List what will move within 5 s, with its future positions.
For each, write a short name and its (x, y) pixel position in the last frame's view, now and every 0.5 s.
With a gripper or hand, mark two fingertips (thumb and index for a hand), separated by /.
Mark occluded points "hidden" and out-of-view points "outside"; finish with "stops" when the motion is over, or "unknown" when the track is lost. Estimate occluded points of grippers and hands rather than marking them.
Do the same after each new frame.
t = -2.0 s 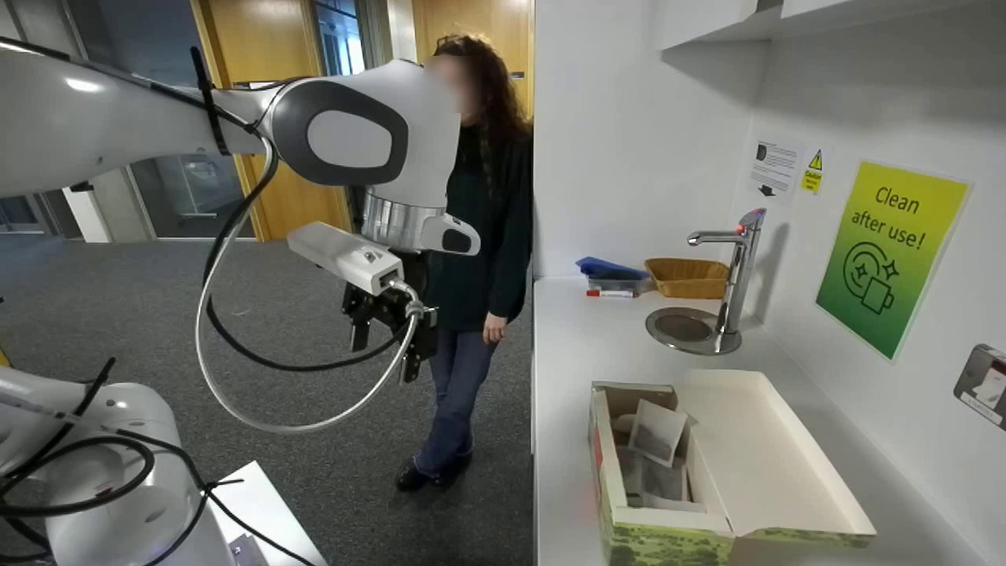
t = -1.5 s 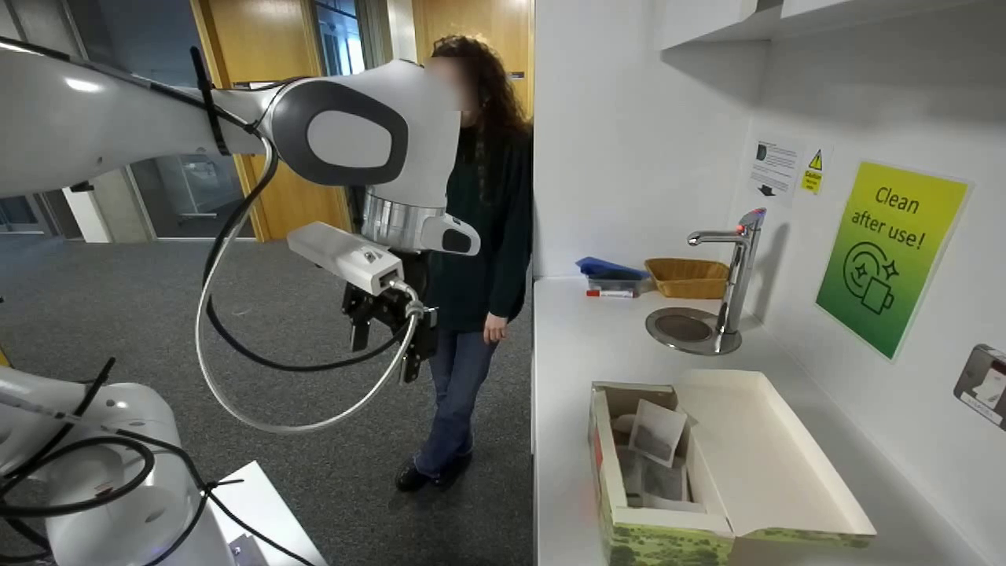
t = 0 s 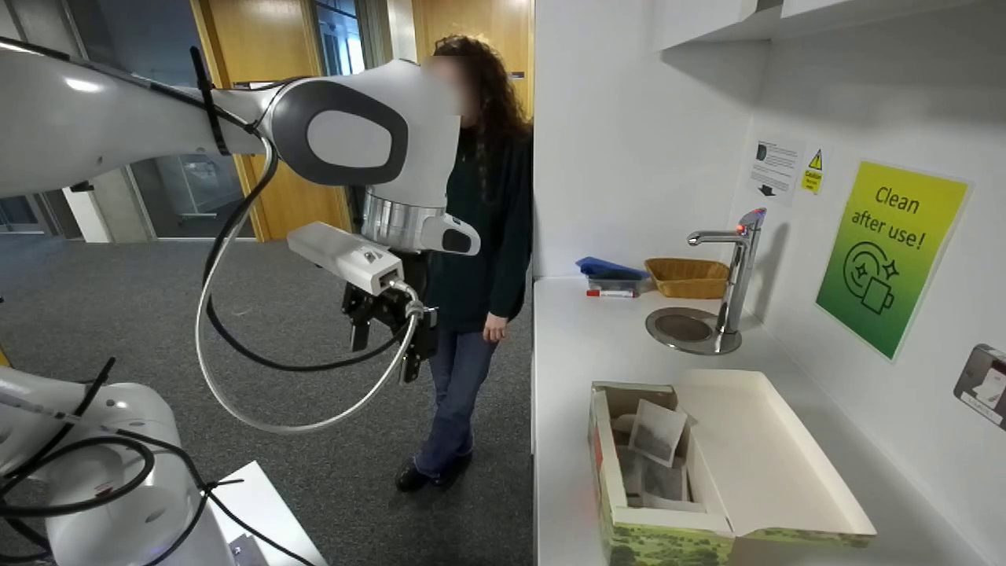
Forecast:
gripper: (408, 383)/(362, 353) (408, 383)/(362, 353) (408, 383)/(362, 353) (407, 382)/(362, 351) (405, 368)/(369, 333) (426, 367)/(402, 327) (432, 372)/(411, 330) (455, 356)/(435, 312) (486, 365)/(466, 319) (532, 378)/(509, 333) (557, 389)/(532, 343)

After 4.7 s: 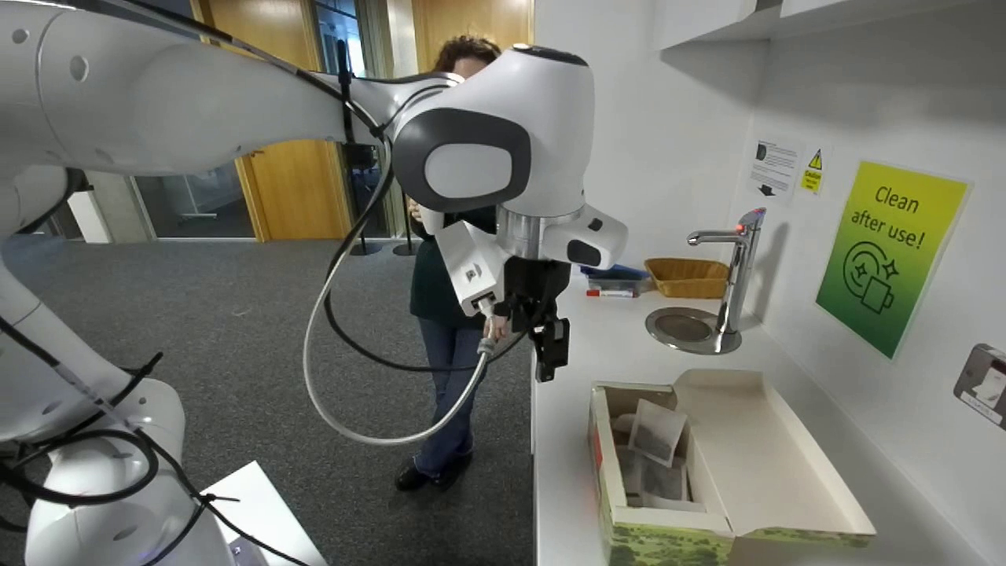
gripper: (547, 381)/(522, 335) (568, 397)/(543, 351) (591, 410)/(564, 363) (591, 411)/(564, 364) (606, 412)/(578, 366) (628, 434)/(602, 385) (653, 430)/(621, 385) (664, 430)/(629, 388) (661, 425)/(623, 385) (664, 424)/(626, 384) (670, 435)/(632, 394)

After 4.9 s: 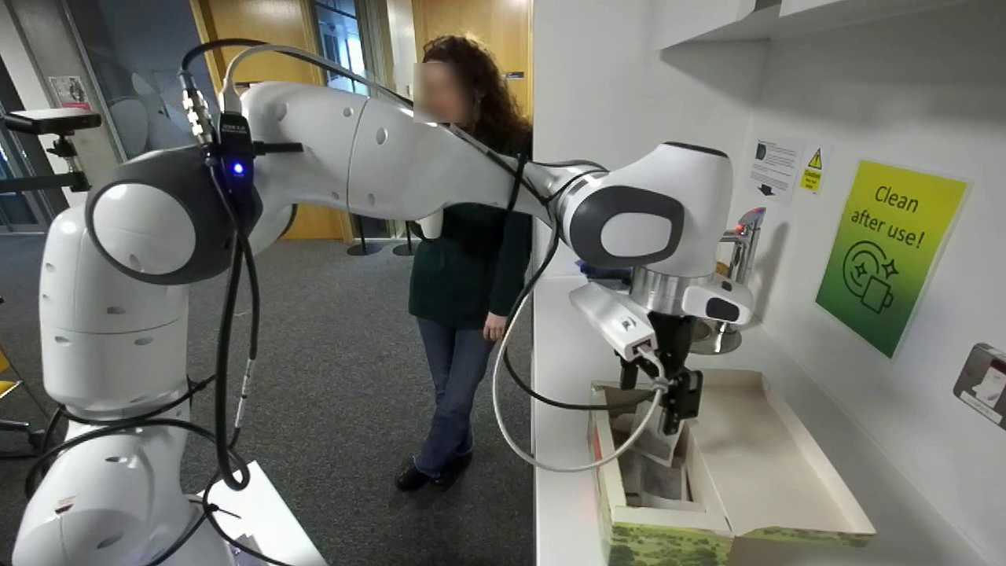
gripper: (667, 434)/(629, 393) (682, 432)/(643, 393) (681, 434)/(642, 395) (681, 435)/(642, 396) (676, 435)/(643, 400) (673, 434)/(646, 405) (680, 436)/(644, 398) (682, 439)/(645, 400) (693, 428)/(657, 393) (699, 426)/(684, 410) (698, 423)/(695, 419)

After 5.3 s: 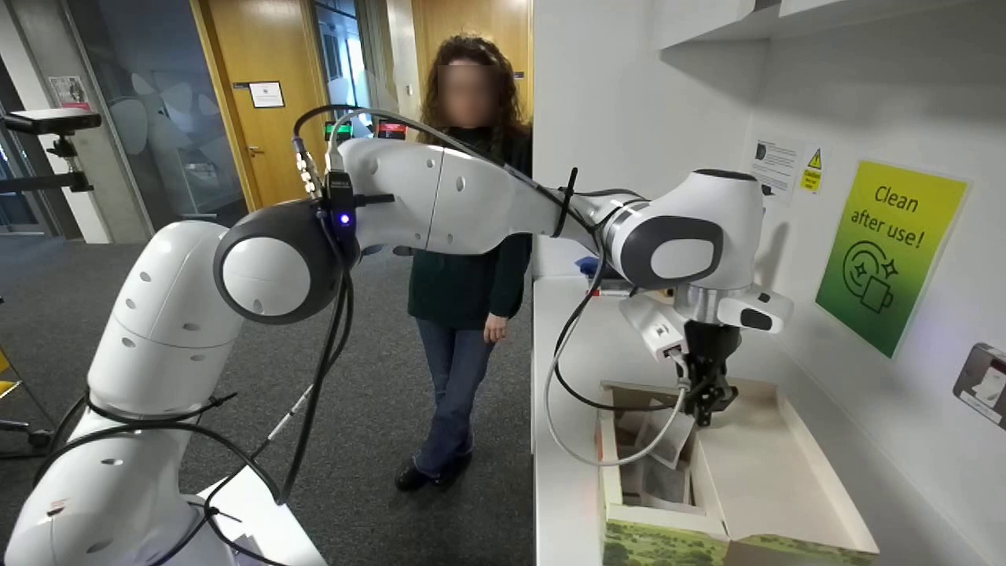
tea bag: (665, 435) (665, 435) (665, 435) (665, 435) (665, 435) (668, 435) (674, 435) (705, 411) (692, 404) (666, 387) (640, 370)
gripper: (702, 427)/(692, 414) (704, 430)/(689, 410) (716, 430)/(686, 392) (680, 441)/(656, 401) (673, 440)/(652, 405) (670, 434)/(662, 421) (683, 424)/(682, 423) (709, 400)/(709, 400) (692, 384)/(691, 383) (657, 355)/(657, 355) (635, 351)/(634, 351)

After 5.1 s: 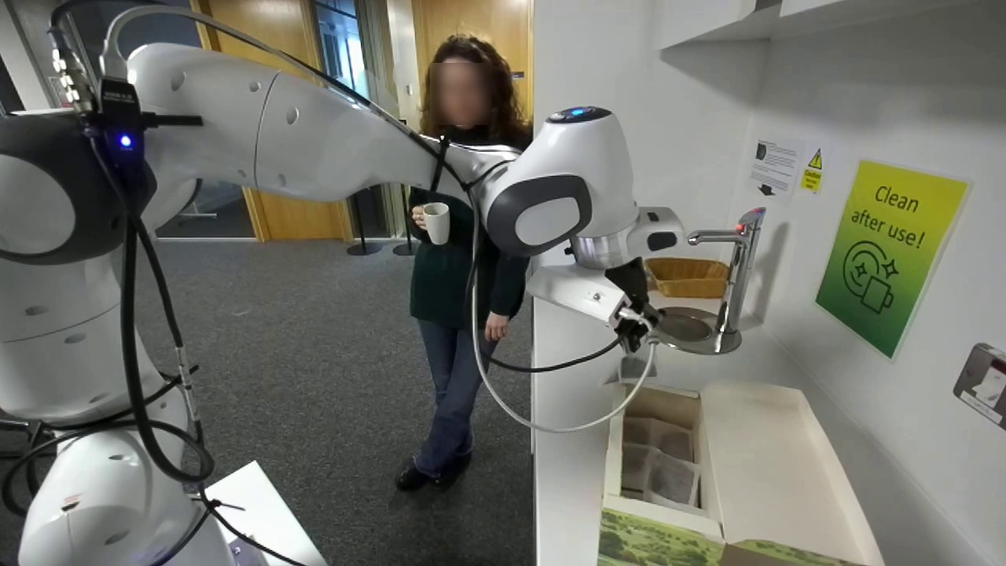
tea bag: (637, 368) (631, 361) (616, 339) (597, 329) (577, 331) (565, 318) (564, 298) (559, 282) (543, 276) (555, 274) (572, 274)
white mug: (435, 223) (451, 225) (472, 231) (474, 233) (468, 235) (467, 237) (462, 236) (461, 237) (461, 242) (466, 233) (472, 221)
hand on the left: (423, 208)/(424, 215) (438, 210)/(440, 218) (458, 215)/(461, 223) (459, 215)/(461, 225) (453, 216)/(455, 226) (453, 219)/(455, 229) (444, 219)/(446, 228) (443, 219)/(446, 229) (446, 223)/(448, 232) (451, 216)/(453, 225) (456, 207)/(459, 216)
gripper: (634, 351)/(633, 351) (630, 350)/(629, 350) (613, 320)/(612, 320) (596, 314)/(596, 314) (575, 318)/(575, 318) (564, 303)/(563, 303) (565, 285)/(564, 285) (561, 270)/(561, 270) (547, 262)/(546, 262) (553, 272)/(553, 272) (574, 263)/(573, 263)

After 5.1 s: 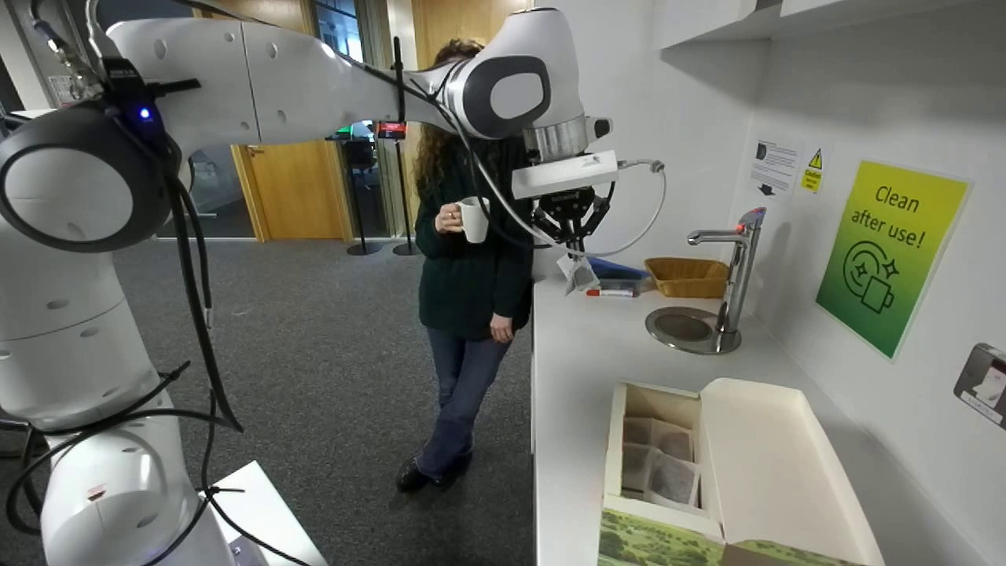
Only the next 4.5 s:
tea bag: (577, 274) (584, 272) (572, 273) (542, 276) (528, 269) (532, 322) (544, 381) stops
gripper: (580, 260)/(579, 260) (596, 252)/(595, 252) (576, 258)/(576, 258) (531, 263)/(530, 263) (520, 260)/(520, 260) (543, 250)/(536, 250) stops

